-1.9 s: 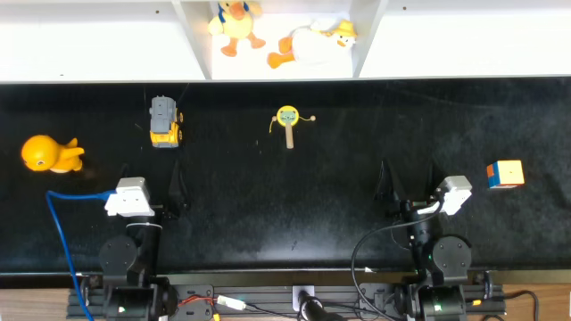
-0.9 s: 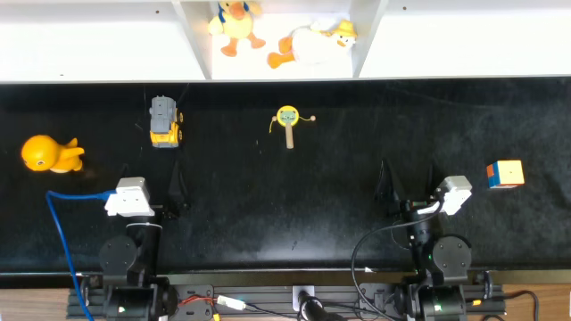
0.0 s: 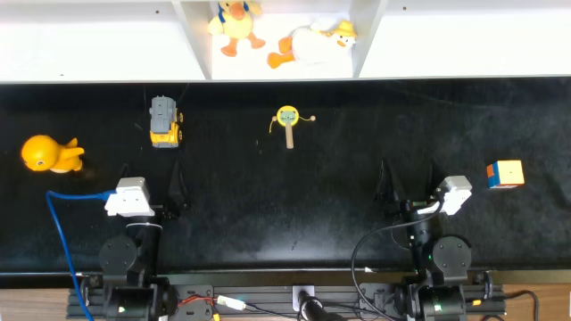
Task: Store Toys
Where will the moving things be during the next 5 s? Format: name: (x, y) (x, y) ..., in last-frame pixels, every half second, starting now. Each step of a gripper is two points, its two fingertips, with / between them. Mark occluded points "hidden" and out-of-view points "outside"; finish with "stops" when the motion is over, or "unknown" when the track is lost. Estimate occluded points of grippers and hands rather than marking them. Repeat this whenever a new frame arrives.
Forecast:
robot's left gripper: (131, 164)/(178, 162) (131, 164)/(178, 162) (131, 164)/(177, 162) (130, 164)/(176, 162) (79, 182)/(131, 166) outside/(56, 150) outside/(14, 149) outside/(45, 140) (20, 162)/(63, 150) (31, 148)/(62, 142) (37, 141)/(49, 138)

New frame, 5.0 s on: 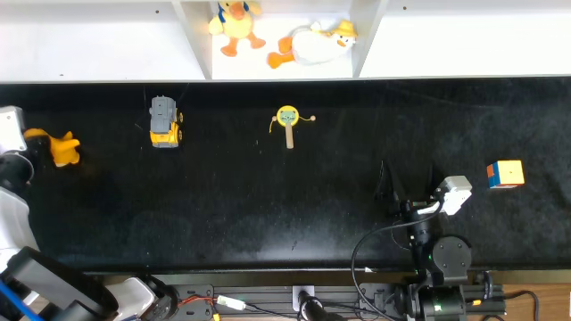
orange dinosaur toy: (48, 148) (49, 86) (60, 58) (61, 43) (62, 34) (62, 29) stops
robot's left gripper: (37, 141)/(49, 138) (29, 82)/(38, 81) (52, 53)/(59, 53) (53, 28)/(59, 27) (46, 23)/(66, 20) (34, 25)/(80, 20) (38, 35)/(84, 29) (33, 58)/(82, 52) (56, 107)/(105, 99) (117, 118)/(164, 118) (128, 119)/(172, 118)

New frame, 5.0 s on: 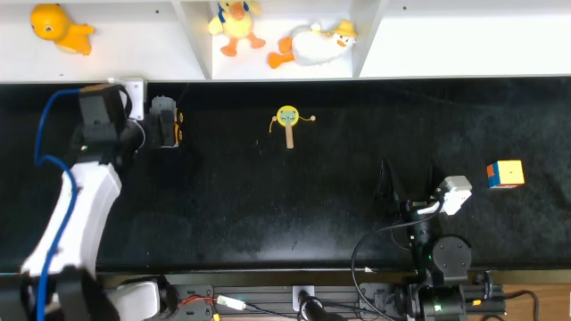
yellow and grey toy truck: (165, 123) (166, 123) (166, 123) (163, 113) (153, 87) (146, 63) (147, 51) stops
robot's left gripper: (128, 119)/(172, 118) (142, 119)/(180, 118) (156, 123)/(186, 124) (158, 121)/(181, 122) (144, 104)/(170, 105) (135, 61)/(162, 61) (138, 48)/(163, 47) (138, 47)/(169, 46) (133, 49)/(176, 47) (122, 72)/(169, 70) (104, 132)/(157, 130)

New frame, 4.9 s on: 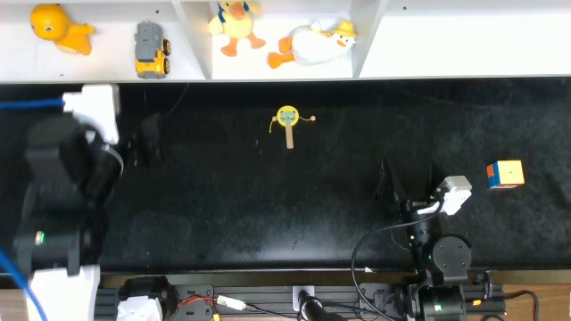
robot's left gripper: (106, 116)/(158, 114) (113, 173)/(164, 171) (109, 167)/(162, 165) (124, 161)/(173, 161) stops
robot's right gripper: (385, 161)/(427, 160) (385, 161)/(427, 160) (385, 161)/(427, 160) (385, 161)/(427, 160) (385, 161)/(427, 160) (385, 161)/(427, 160) (385, 161)/(427, 160) (385, 161)/(427, 160) (385, 161)/(427, 160) (371, 167)/(409, 160) (366, 152)/(410, 142)

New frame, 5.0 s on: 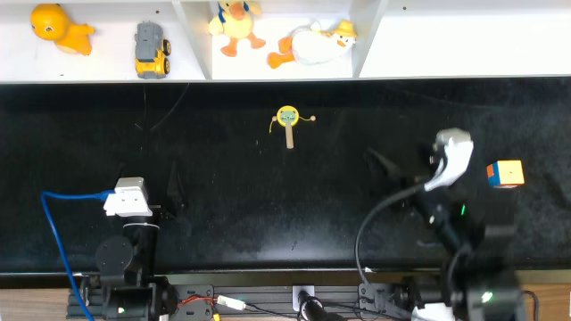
robot's right gripper: (366, 152)/(410, 142) (318, 138)/(363, 118) (266, 153)/(307, 138) (262, 139)/(302, 132) (266, 138)/(304, 135) (279, 143)/(297, 141) (286, 142)/(293, 142) (288, 139)/(288, 139) (296, 155)/(296, 155) (326, 164)/(326, 164) (403, 141)/(403, 141)

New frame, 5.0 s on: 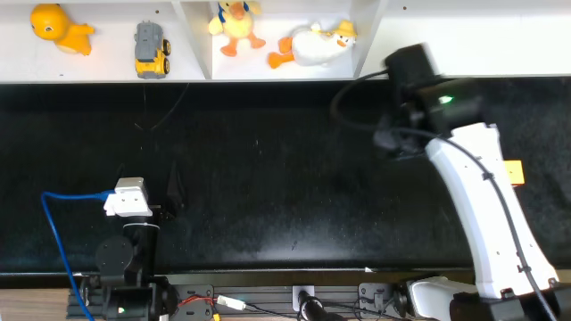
robot's right gripper: (403, 141)/(403, 141) (425, 85)/(425, 85) (406, 57)/(406, 57) (394, 59)/(394, 59) (374, 60)/(415, 57) (421, 101)/(464, 128) (519, 135)/(538, 184) (506, 158)/(520, 202) (498, 158)/(513, 198) (497, 156)/(511, 191) (501, 168)/(508, 184)

